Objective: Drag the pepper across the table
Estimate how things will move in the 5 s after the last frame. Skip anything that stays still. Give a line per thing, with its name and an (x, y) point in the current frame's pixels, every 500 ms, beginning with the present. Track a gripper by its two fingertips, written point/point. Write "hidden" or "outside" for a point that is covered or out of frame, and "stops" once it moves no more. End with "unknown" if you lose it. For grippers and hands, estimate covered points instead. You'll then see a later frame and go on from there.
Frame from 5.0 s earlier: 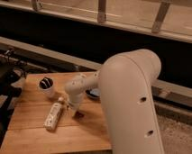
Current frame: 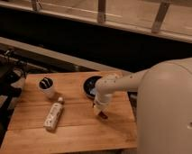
dark red chili pepper: (102, 115) (103, 115) (105, 115) (106, 115) (107, 115) (109, 115) (110, 115) (112, 115) (113, 115) (114, 115) (117, 116)
robot's right gripper: (97, 111)/(98, 110) (95, 111)/(96, 110) (105, 111)/(105, 110) (111, 112)/(112, 112) (106, 111)/(107, 111) (109, 113)/(110, 112) (106, 112)/(107, 112) (103, 112)/(104, 111) (104, 113)/(105, 113) (108, 110)/(109, 110) (114, 112)/(118, 111)

